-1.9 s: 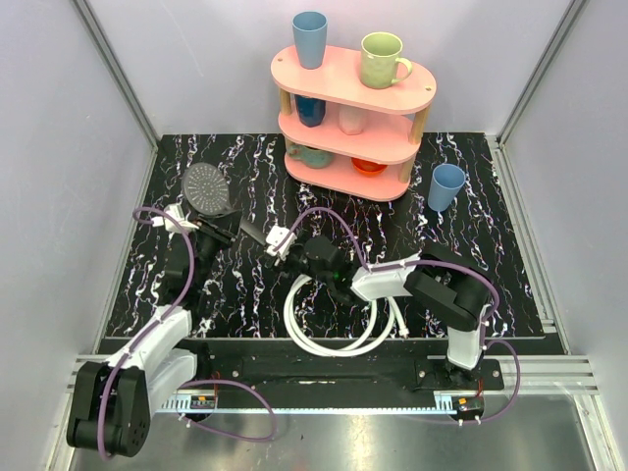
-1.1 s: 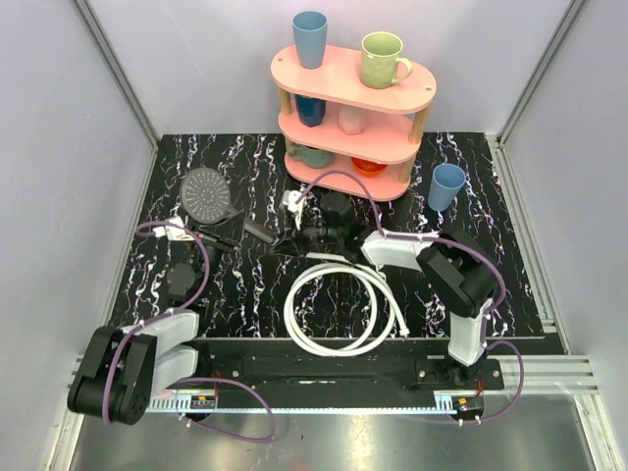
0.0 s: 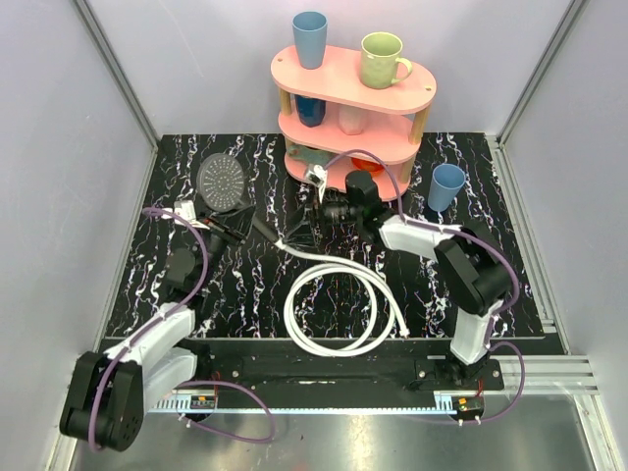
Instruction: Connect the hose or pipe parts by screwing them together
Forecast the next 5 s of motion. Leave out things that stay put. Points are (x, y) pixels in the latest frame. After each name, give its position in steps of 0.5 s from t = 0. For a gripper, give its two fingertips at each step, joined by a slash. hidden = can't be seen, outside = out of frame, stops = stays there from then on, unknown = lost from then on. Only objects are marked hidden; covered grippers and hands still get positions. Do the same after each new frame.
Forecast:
grey shower head: (232, 200) (220, 203) (217, 205) (218, 208) (229, 202) (226, 197) (215, 200) (210, 207) (211, 215) (224, 204) (237, 197)
left gripper: (254, 207)/(246, 222) (241, 210)/(234, 224) (238, 212)/(232, 225) (242, 213)/(237, 227) (255, 205)/(248, 220) (250, 201)/(244, 216) (236, 205)/(231, 219) (231, 214)/(225, 227) (233, 220)/(228, 235) (249, 209)/(243, 225) (261, 205)/(254, 220)
right gripper: (285, 240)/(294, 218) (274, 259)/(281, 245) (271, 254)/(278, 243) (275, 248)/(282, 236) (284, 242)/(292, 228) (291, 237)/(303, 213) (283, 258)/(290, 241) (267, 253)/(274, 242) (269, 255)/(275, 243) (278, 248)/(285, 234) (285, 246)/(291, 229)

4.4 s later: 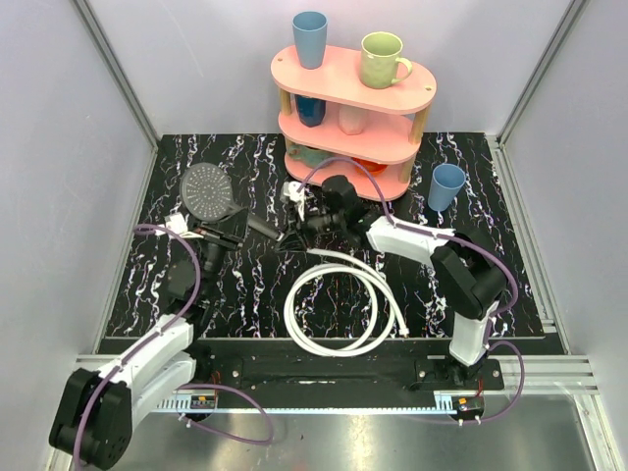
grey shower head: (223, 205) (236, 198) (234, 194) (218, 198) (209, 200) (211, 210) (224, 214) (219, 207) (211, 206) (210, 211) (219, 213)
left gripper: (247, 210)/(241, 226) (259, 206)/(252, 221) (257, 202)/(250, 217) (240, 205)/(233, 219) (232, 207)/(225, 221) (236, 214)/(232, 230) (249, 219)/(243, 234) (241, 213)/(235, 228) (232, 213)/(226, 227) (234, 215)/(229, 231) (245, 216)/(240, 233)
right gripper: (277, 248)/(285, 235) (284, 246)/(290, 230) (282, 248)/(289, 231) (268, 252)/(276, 239) (257, 247)/(264, 236) (264, 252)/(272, 235) (280, 243)/(283, 220) (272, 250)/(279, 233) (265, 254)/(273, 241) (268, 254)/(276, 240) (278, 248)/(284, 229)

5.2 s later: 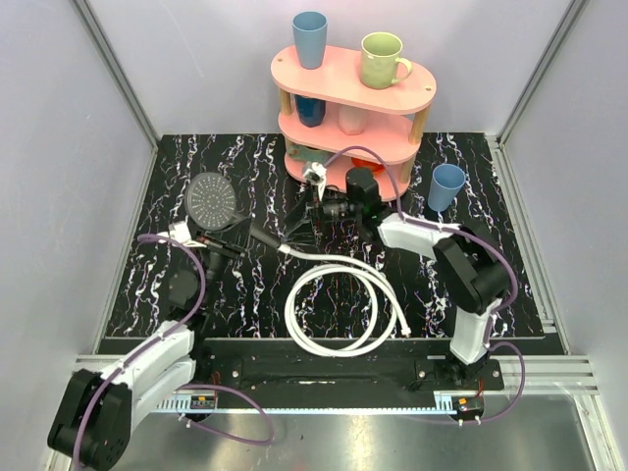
grey shower head: (225, 214) (213, 203) (207, 210) (204, 214) (207, 216) (210, 214) (210, 206) (207, 213) (205, 216) (212, 215) (218, 214)
left gripper: (250, 218)/(244, 235) (234, 208)/(230, 223) (227, 216)/(222, 230) (225, 221)/(221, 234) (234, 219)/(230, 236) (238, 216)/(234, 234) (232, 210)/(228, 226) (228, 218)/(223, 232) (227, 221)/(222, 236) (237, 220)/(232, 236) (242, 220)/(236, 236)
right gripper: (284, 241)/(287, 220) (282, 246)/(292, 218) (264, 250)/(270, 236) (259, 251)/(265, 238) (265, 252)/(273, 238) (272, 254)/(279, 234) (283, 258)/(290, 238) (263, 253)/(269, 241) (258, 251)/(264, 240) (269, 254)/(278, 237) (282, 250)/(294, 225)

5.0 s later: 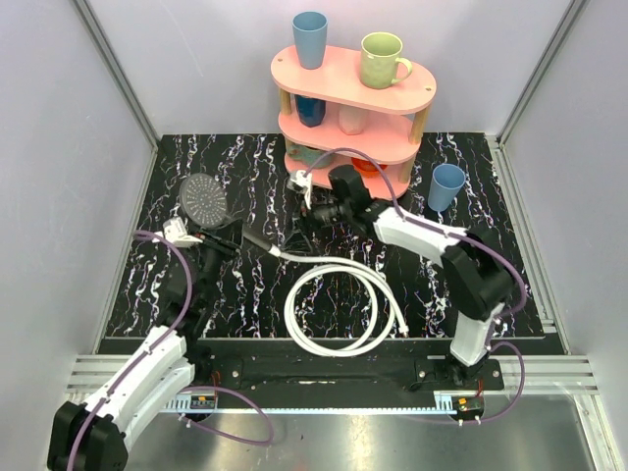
grey shower head: (219, 214) (214, 207) (213, 209) (216, 210) (232, 204) (223, 196) (215, 205) (213, 212) (217, 210) (222, 204) (213, 199)
left gripper: (242, 220)/(237, 235) (236, 212)/(231, 228) (237, 214)/(232, 230) (240, 214)/(235, 231) (257, 210)/(251, 226) (245, 201)/(239, 217) (237, 211)/(231, 225) (239, 216)/(235, 232) (244, 213)/(240, 230) (245, 211)/(240, 227) (234, 203)/(229, 218)
right gripper: (283, 249)/(295, 224) (285, 246)/(296, 219) (277, 248)/(286, 228) (271, 250)/(280, 236) (280, 248)/(287, 233) (285, 255)/(293, 240) (271, 250)/(277, 239) (275, 252)/(281, 238) (277, 249)/(284, 229) (293, 232)/(292, 212) (278, 255)/(287, 240)

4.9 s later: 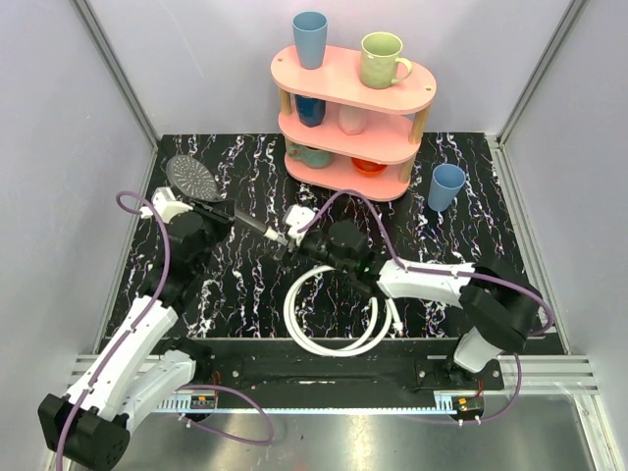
grey shower head: (213, 198) (212, 205) (214, 208) (217, 206) (211, 202) (208, 204) (210, 218) (214, 237) stops
left gripper: (234, 202)/(230, 217) (234, 209)/(228, 223) (238, 213)/(233, 230) (243, 209)/(239, 227) (232, 205)/(228, 220) (227, 207)/(222, 220) (225, 218)/(220, 231) (224, 226)/(218, 246) (226, 202)/(217, 224) (243, 235)/(229, 265) (244, 244)/(228, 275)
right gripper: (279, 256)/(287, 240) (274, 250)/(281, 239) (272, 250)/(281, 238) (280, 228)/(286, 210) (304, 197)/(321, 181) (327, 199)/(344, 178) (352, 204)/(361, 178) (368, 217)/(368, 182) (358, 215)/(373, 190) (360, 230)/(386, 209) (361, 231)/(391, 213)

